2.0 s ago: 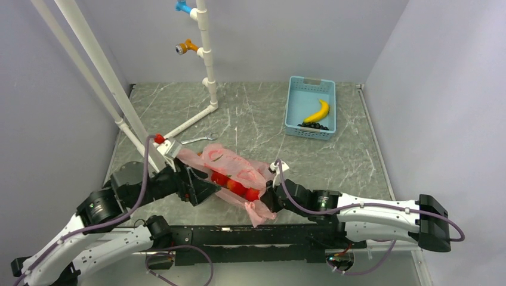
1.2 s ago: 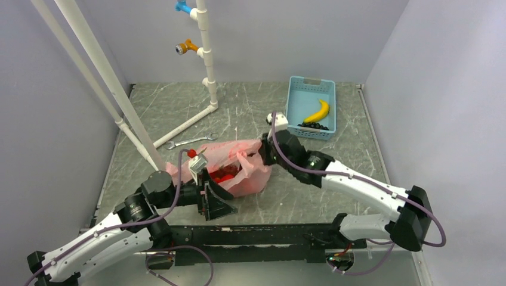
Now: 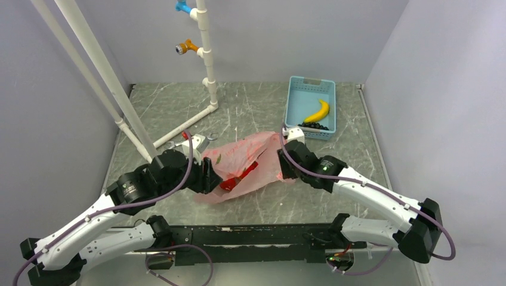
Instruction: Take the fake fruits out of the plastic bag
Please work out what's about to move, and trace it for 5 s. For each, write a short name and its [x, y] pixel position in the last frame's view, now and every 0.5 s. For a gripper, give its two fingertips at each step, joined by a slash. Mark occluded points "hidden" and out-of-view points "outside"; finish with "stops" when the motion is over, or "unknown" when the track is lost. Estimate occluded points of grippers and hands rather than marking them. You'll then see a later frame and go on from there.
pink plastic bag: [245, 166] [250, 167] [251, 167] [251, 166] [250, 166] [250, 167] [250, 176] stops
red apple: hidden hidden [224, 170] [222, 170] [222, 170] [226, 170] [266, 177] hidden [270, 169] stops
bunch of red grapes: hidden hidden hidden [256, 162] [253, 164] [241, 167] hidden hidden hidden hidden hidden
robot's left gripper: [213, 175]/[222, 179] [211, 172]/[211, 172] [207, 164]/[207, 164] [209, 165]/[209, 165] [206, 166]/[206, 166] [207, 166]/[207, 166] [208, 170]/[208, 170] [211, 186]/[211, 186] stops
robot's right gripper: [284, 168]/[295, 164] [302, 176]/[302, 176] [325, 169]/[328, 172] [284, 152]/[297, 145] [249, 184]/[251, 183] [243, 162]/[250, 160] [253, 189]/[269, 183] [246, 186]/[266, 175] [238, 180]/[257, 170] [240, 181]/[254, 172] [237, 178]/[251, 170]

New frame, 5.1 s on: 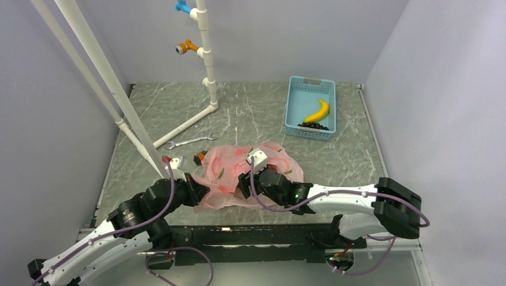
red pomegranate: hidden [237, 187] [238, 187] [262, 151] hidden hidden hidden [295, 114] [297, 115] [296, 112] [296, 110]
robot's right gripper: [237, 182]/[250, 172] [237, 195]/[247, 182] [241, 196]/[247, 180] [258, 155]/[274, 150] [285, 122]/[302, 125] [299, 108]/[313, 114] [291, 109]/[305, 112] [289, 111]/[303, 114] [292, 114]/[305, 117] [289, 116]/[308, 120] [296, 101]/[317, 107]

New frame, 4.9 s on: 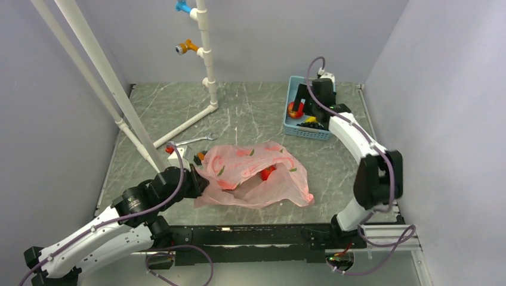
robot's right gripper: [296, 106]/[316, 111] [268, 120]/[286, 116] [240, 189]/[246, 166] [252, 180]/[257, 174] [256, 176]/[262, 173] [254, 172]/[265, 167] [260, 172]/[277, 166] [264, 170]/[282, 165] [270, 174]/[289, 170] [266, 174]/[286, 170] [247, 177]/[262, 170]

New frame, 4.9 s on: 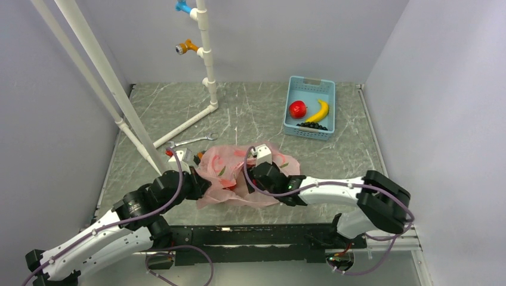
red apple: hidden hidden [252, 182] hidden [251, 182] [249, 183] [254, 177] [258, 161] [271, 126] hidden hidden
robot's right gripper: [248, 179]/[264, 172] [249, 176]/[263, 169] [242, 179]/[261, 170] [243, 179]/[258, 170] [246, 178]/[255, 173] [245, 182]/[253, 175] [250, 178]/[257, 170] [253, 167]/[261, 159] [266, 121]/[278, 120] [295, 99]/[305, 104] [310, 100]/[319, 105]

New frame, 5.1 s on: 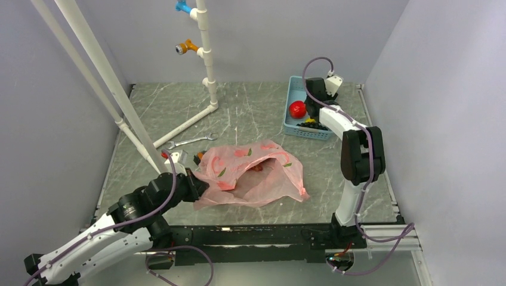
robot's right gripper: [314, 101]/[323, 106] [313, 98]/[321, 102] [310, 100]/[319, 104] [306, 103]/[320, 109] [306, 93]/[324, 100] [285, 111]/[306, 115] [248, 156]/[266, 146] [249, 189]/[262, 171] [257, 187]/[266, 180] [252, 168]/[265, 163] [248, 166]/[260, 161]

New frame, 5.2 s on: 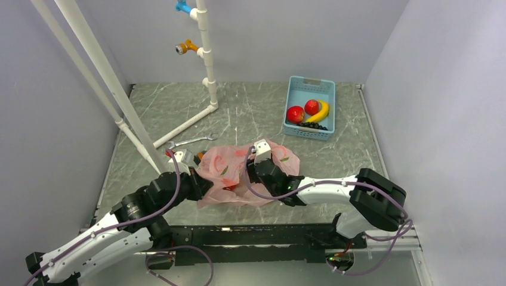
bunch of red grapes: hidden [251, 163] [250, 161] [249, 158] [251, 156] stops
robot's right gripper: [248, 166]/[258, 162] [260, 156]/[278, 152] [254, 152]/[275, 147] [253, 148]/[272, 144] [262, 145]/[266, 144] [259, 147]/[260, 147] [256, 156]/[256, 156] [248, 158]/[248, 158] [256, 149]/[256, 149] [300, 122]/[300, 122] [285, 121]/[285, 121]

